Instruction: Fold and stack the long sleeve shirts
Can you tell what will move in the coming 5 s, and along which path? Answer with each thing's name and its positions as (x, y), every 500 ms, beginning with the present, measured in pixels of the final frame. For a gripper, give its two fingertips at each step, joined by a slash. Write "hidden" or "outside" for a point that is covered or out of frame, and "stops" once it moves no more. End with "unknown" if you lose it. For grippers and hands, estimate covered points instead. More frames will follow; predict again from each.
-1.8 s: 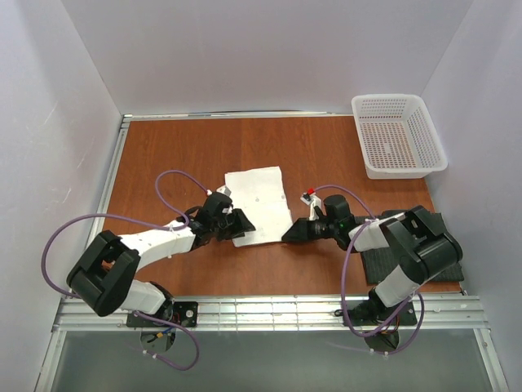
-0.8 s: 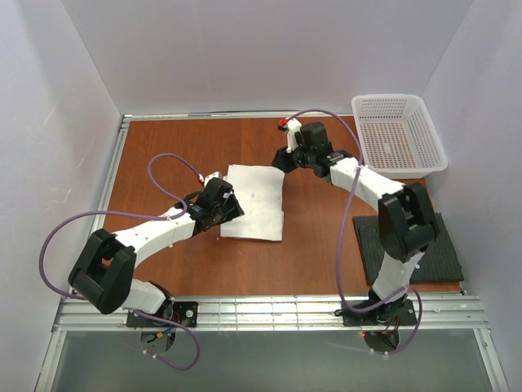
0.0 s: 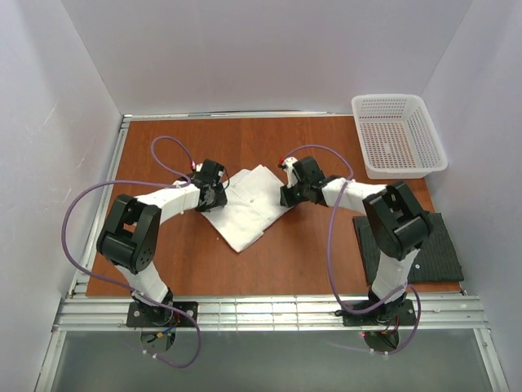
white collared shirt: (248, 207) (233, 209) stops
left gripper: (226, 203)/(210, 210) (230, 171)/(217, 172) (267, 202)/(259, 207) (288, 203)/(279, 210) (289, 197)/(280, 203) (290, 190)/(281, 196) (291, 188)/(281, 194) (280, 176)/(271, 183) (282, 174)/(273, 181) (280, 179)/(271, 187) (280, 180)/(271, 187)
right gripper: (281, 190)/(282, 206) (263, 202)/(259, 220) (301, 199)/(292, 217) (306, 192)/(299, 207) (296, 191)/(292, 201) (285, 190)/(286, 196) (282, 188)/(284, 194) (273, 189)/(277, 194) stops

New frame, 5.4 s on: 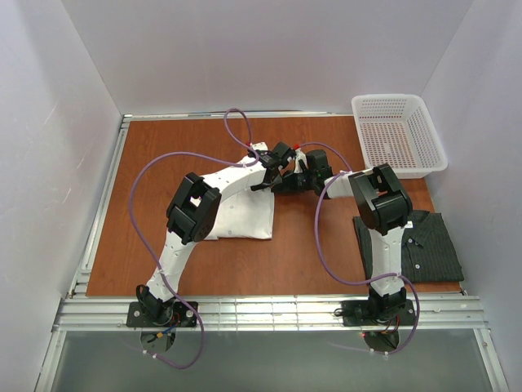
white collared shirt: (233, 209) (233, 209) (233, 209) (235, 208) (240, 206) (245, 204) (249, 203) (249, 203) (249, 203) (249, 203) (257, 203)
left gripper: (280, 180)/(271, 187) (283, 180)/(273, 187) (284, 174)/(274, 180) (273, 165)/(263, 170) (247, 174)/(237, 181) (220, 184)/(211, 192) (206, 182)/(197, 191) (214, 207)/(204, 217) (214, 209)/(205, 219) (214, 209)/(205, 219) (221, 187)/(224, 202)
right gripper: (272, 189)/(276, 193) (273, 189)/(277, 193) (277, 187)/(281, 192) (284, 183)/(289, 188) (282, 185)/(287, 189) (280, 186)/(284, 190) (279, 190)/(284, 194) (283, 222)/(289, 226) (281, 194)/(286, 198) (281, 184)/(286, 188) (297, 179)/(305, 184)

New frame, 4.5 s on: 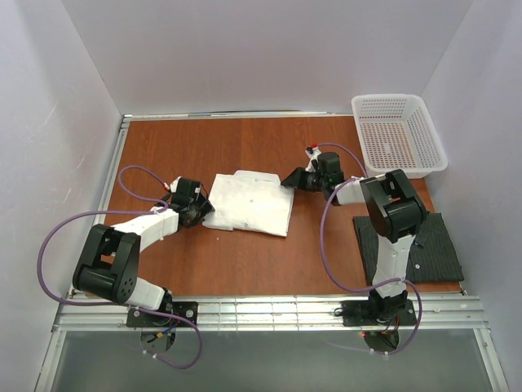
white collared shirt: (249, 203) (257, 203) (260, 203) stops
left gripper: (214, 209)/(205, 219) (221, 185)/(225, 200) (284, 219)/(274, 236) (306, 244)/(295, 253) (308, 248)/(298, 255) (307, 245)/(297, 253) (306, 241)/(296, 250) (304, 235)/(293, 245) (302, 229)/(291, 239) (302, 225)/(291, 237) (303, 223)/(292, 236)
right gripper: (281, 183)/(286, 187) (298, 179)/(306, 184) (324, 178)/(318, 192) (337, 191)/(327, 208) (329, 198)/(325, 215) (312, 200)/(318, 216) (304, 201)/(313, 218) (305, 200)/(310, 221) (306, 200)/(308, 224) (305, 200)/(306, 223) (303, 202)/(305, 222)

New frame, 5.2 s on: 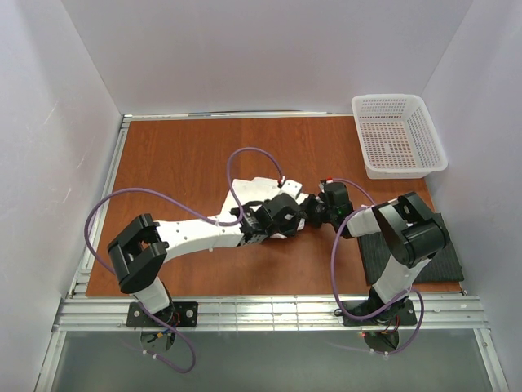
white collared shirt: (263, 207) (303, 189) (343, 171) (342, 171) (314, 184) (289, 197) (276, 209) (265, 217) stops
left gripper: (303, 222)/(292, 235) (263, 201)/(259, 217) (222, 179)/(226, 198) (200, 169)/(208, 189) (191, 166)/(200, 187) (182, 164)/(193, 184) (173, 163)/(186, 181) (174, 169)/(190, 187) (194, 182)/(209, 198) (204, 201)/(208, 214) (215, 220)/(208, 230)
right gripper: (302, 203)/(305, 221) (307, 176)/(313, 196) (312, 149)/(320, 170) (296, 156)/(306, 175) (266, 185)/(278, 199) (239, 212)/(253, 221) (224, 223)/(239, 234) (217, 223)/(231, 237) (244, 211)/(251, 229) (234, 224)/(245, 239) (224, 237)/(239, 249)

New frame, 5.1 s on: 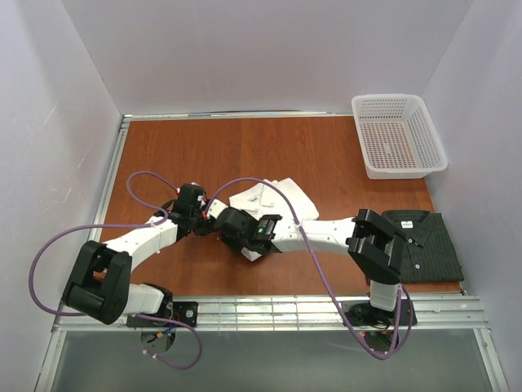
white collared shirt: (268, 217) (268, 219) (268, 222) (267, 223) (266, 223) (266, 223) (260, 219) (252, 214) stops
left gripper: (217, 224)/(208, 234) (217, 228)/(208, 237) (218, 232)/(208, 240) (215, 215)/(213, 226) (213, 185)/(225, 200) (240, 222)/(231, 233) (236, 207)/(236, 219) (223, 179)/(240, 193) (231, 227)/(224, 238) (232, 197)/(223, 209) (240, 195)/(235, 210)
right gripper: (222, 240)/(237, 251) (222, 245)/(238, 256) (223, 250)/(239, 261) (238, 235)/(251, 248) (273, 203)/(280, 219) (302, 219)/(308, 226) (298, 215)/(306, 220) (287, 206)/(296, 211) (277, 225)/(285, 230) (270, 188)/(279, 195) (294, 186)/(299, 198)

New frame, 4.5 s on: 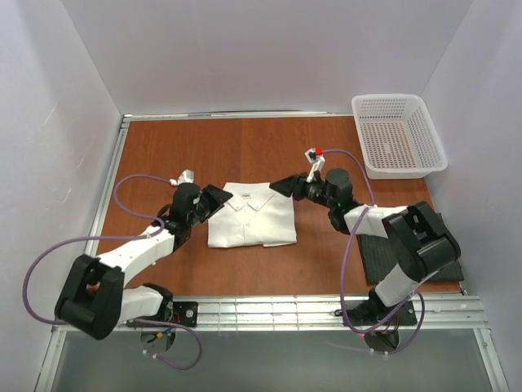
white collared shirt: (251, 216) (251, 216) (251, 216) (251, 214) (244, 210) (221, 206) (215, 209) (210, 211) stops
dark striped shirt: (409, 247) (409, 247) (409, 247) (409, 247) (397, 243) (344, 228) (322, 226) (308, 225) stops
left gripper: (232, 194)/(223, 207) (241, 195)/(236, 210) (249, 195)/(250, 213) (255, 194)/(259, 213) (252, 190)/(254, 208) (224, 179)/(228, 197) (204, 173)/(212, 191) (189, 179)/(195, 197) (183, 204)/(178, 221) (178, 221)/(168, 235) (176, 221)/(170, 234)
right gripper: (269, 185)/(279, 193) (296, 186)/(301, 198) (323, 186)/(323, 204) (344, 195)/(339, 216) (343, 209)/(334, 230) (299, 194)/(289, 213) (271, 182)/(264, 201) (252, 174)/(247, 194) (245, 176)/(242, 195) (241, 178)/(239, 195) (240, 182)/(239, 196)

